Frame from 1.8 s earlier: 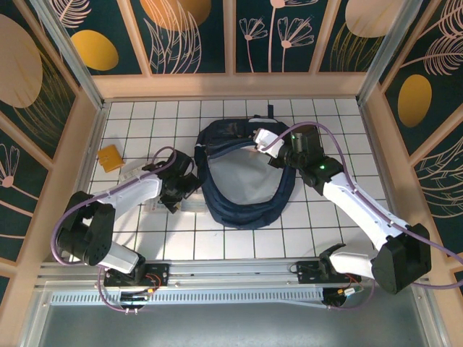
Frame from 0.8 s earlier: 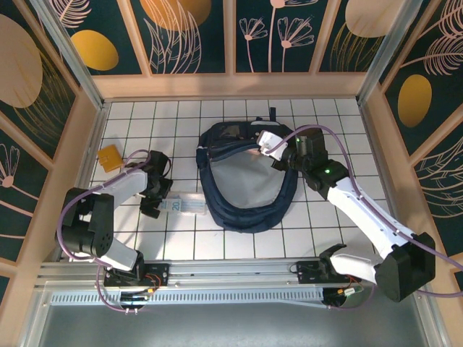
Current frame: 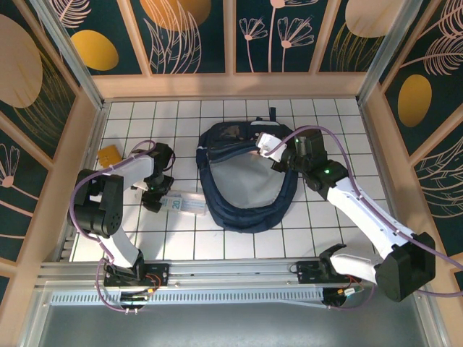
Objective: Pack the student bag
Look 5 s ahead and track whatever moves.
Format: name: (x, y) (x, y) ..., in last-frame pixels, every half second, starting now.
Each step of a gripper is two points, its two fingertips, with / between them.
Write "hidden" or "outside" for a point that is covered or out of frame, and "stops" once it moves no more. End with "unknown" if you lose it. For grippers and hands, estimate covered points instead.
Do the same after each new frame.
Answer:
navy blue backpack: (247, 175) (247, 175) (247, 175) (247, 175) (247, 175) (247, 175) (252, 174) (256, 172) (255, 172) (247, 172) (242, 173)
clear plastic pencil case: (177, 202) (176, 210) (176, 217) (177, 216) (174, 212) (181, 201) (214, 197) (247, 196) (250, 181) (248, 164) (246, 164)
robot's left gripper: (156, 209)/(165, 192) (149, 212)/(158, 198) (141, 226)/(153, 211) (148, 226)/(158, 211) (150, 201)/(150, 201) (151, 193)/(151, 192) (204, 163)/(204, 163) (244, 181)/(244, 181) (232, 166)/(232, 166) (226, 155)/(226, 155) (216, 170)/(226, 149)
robot's right gripper: (263, 148)/(264, 146) (263, 149)/(264, 147) (262, 150)/(263, 148) (262, 150)/(263, 147) (262, 150)/(263, 147) (262, 149)/(263, 147) (267, 142)/(268, 140) (270, 132)/(272, 130) (268, 131)/(270, 130) (259, 138)/(260, 137) (260, 140)/(261, 138)

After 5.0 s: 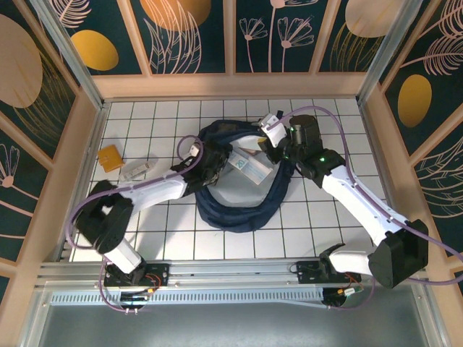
navy blue backpack: (242, 173) (215, 178) (247, 179) (253, 176) (261, 173) (268, 169) (268, 169) (268, 169) (269, 169) (272, 164) (269, 161)
clear plastic pencil case: (246, 164) (224, 167) (250, 166) (256, 163) hidden hidden hidden hidden hidden hidden hidden
robot's left gripper: (216, 170)/(226, 148) (181, 159)/(198, 151) (200, 170)/(214, 168) (190, 139)/(203, 140) (221, 139)/(225, 157) (218, 149)/(225, 159) (205, 159)/(213, 166) (196, 166)/(205, 173) (196, 162)/(205, 170) (213, 156)/(221, 166) (229, 163)/(233, 170)
robot's right gripper: (260, 140)/(261, 138) (259, 143)/(260, 141) (269, 141)/(271, 139) (278, 155)/(278, 152) (290, 163)/(292, 156) (282, 188)/(289, 169) (224, 160)/(251, 159) (232, 167)/(253, 169) (241, 171)/(250, 172) (251, 156)/(251, 156) (250, 153)/(250, 153)

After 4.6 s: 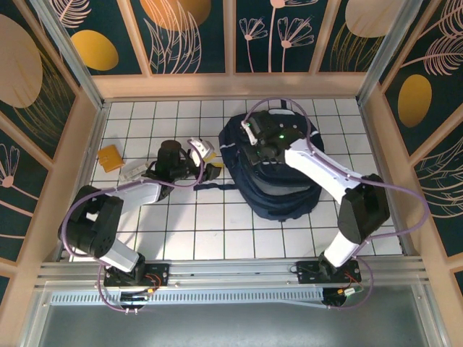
navy blue backpack: (273, 163) (268, 161) (264, 159) (259, 157) (259, 157) (259, 157) (255, 156) (246, 153) (234, 147) (233, 150) (233, 154)
robot's left gripper: (215, 156)/(223, 165) (230, 163)/(234, 170) (229, 160)/(234, 166) (223, 156)/(231, 165) (226, 157)/(232, 164) (232, 162)/(232, 162) (229, 164)/(229, 165) (229, 168)/(229, 168) (248, 186)/(248, 186) (220, 168)/(228, 183) (227, 166)/(231, 182)
robot's right gripper: (253, 152)/(253, 152) (248, 153)/(248, 152) (245, 153)/(246, 152) (245, 153)/(245, 152) (244, 153)/(245, 153) (244, 153)/(245, 153) (242, 154)/(243, 154) (232, 153)/(233, 153) (220, 153)/(220, 153) (234, 158)/(235, 158) (240, 163)/(240, 162)

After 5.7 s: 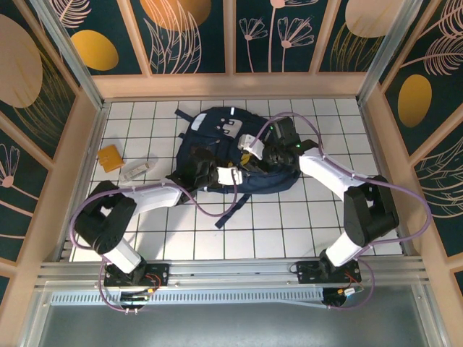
navy blue backpack: (234, 153) (233, 150) (237, 150) (242, 153) (240, 152) (244, 153) (276, 157) (278, 159) (277, 160) (274, 158) (259, 155)
robot's left gripper: (231, 166)/(231, 169) (232, 171)/(232, 171) (230, 166)/(230, 167) (237, 168)/(237, 168) (236, 166)/(236, 166) (236, 161)/(236, 161) (227, 135)/(229, 146) (241, 166)/(239, 183) (248, 163)/(246, 173) (243, 163)/(243, 163) (222, 164)/(222, 167)
robot's right gripper: (242, 164)/(242, 160) (261, 148)/(272, 146) (246, 179)/(257, 181) (244, 173)/(253, 174) (260, 170)/(260, 170) (286, 168)/(286, 168) (258, 186)/(258, 186) (252, 187)/(252, 187) (251, 182)/(252, 182) (263, 180)/(263, 180) (272, 177)/(272, 177)

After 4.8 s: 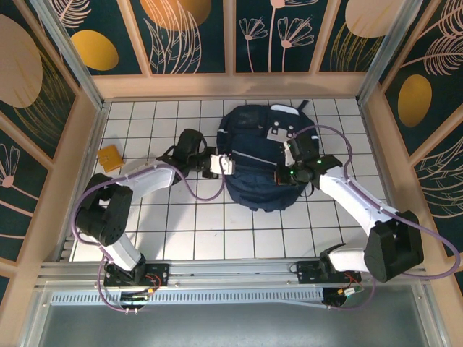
navy blue backpack: (266, 155) (249, 153) (248, 152) (245, 151) (240, 155) (242, 156) (242, 157) (242, 157) (242, 157) (240, 156) (238, 153)
robot's left gripper: (231, 162)/(231, 163) (230, 162)/(229, 179) (233, 169)/(233, 169) (231, 169)/(231, 169) (222, 171)/(222, 172) (226, 170)/(226, 170) (228, 170)/(228, 170) (227, 171)/(227, 171) (228, 172)/(228, 173) (226, 175)/(226, 176) (213, 158)/(212, 173)
robot's right gripper: (279, 178)/(279, 178) (249, 178)/(250, 178) (247, 176)/(247, 176) (280, 165)/(280, 165) (270, 169)/(278, 169) (247, 177)/(259, 179) (252, 174)/(257, 174) (257, 174)/(257, 174) (262, 176)/(262, 176) (272, 176)/(272, 176) (263, 179)/(263, 179)

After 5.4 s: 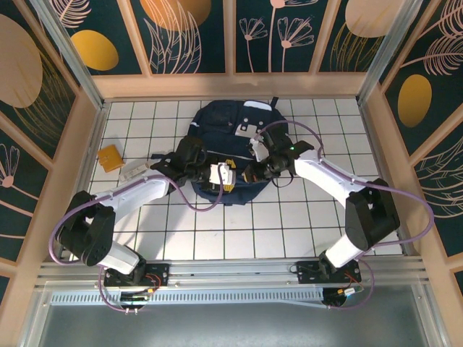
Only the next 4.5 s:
navy blue backpack: (236, 150) (236, 150) (236, 150) (236, 150) (235, 150) (234, 150) (237, 151) (242, 151) stops
robot's left gripper: (234, 168)/(233, 185) (235, 172)/(235, 174) (235, 174)/(235, 175) (235, 175)/(235, 175) (232, 176)/(232, 176) (228, 180)/(228, 180) (227, 184)/(227, 184) (225, 182)/(224, 190) (234, 154)/(234, 166) (233, 161)/(230, 178)
robot's right gripper: (246, 179)/(246, 178) (249, 180)/(249, 180) (246, 184)/(251, 183) (246, 186)/(248, 185) (255, 181)/(255, 181) (271, 170)/(271, 170) (276, 159)/(277, 159) (292, 145)/(299, 146) (298, 125)/(311, 125) (285, 142)/(295, 142)

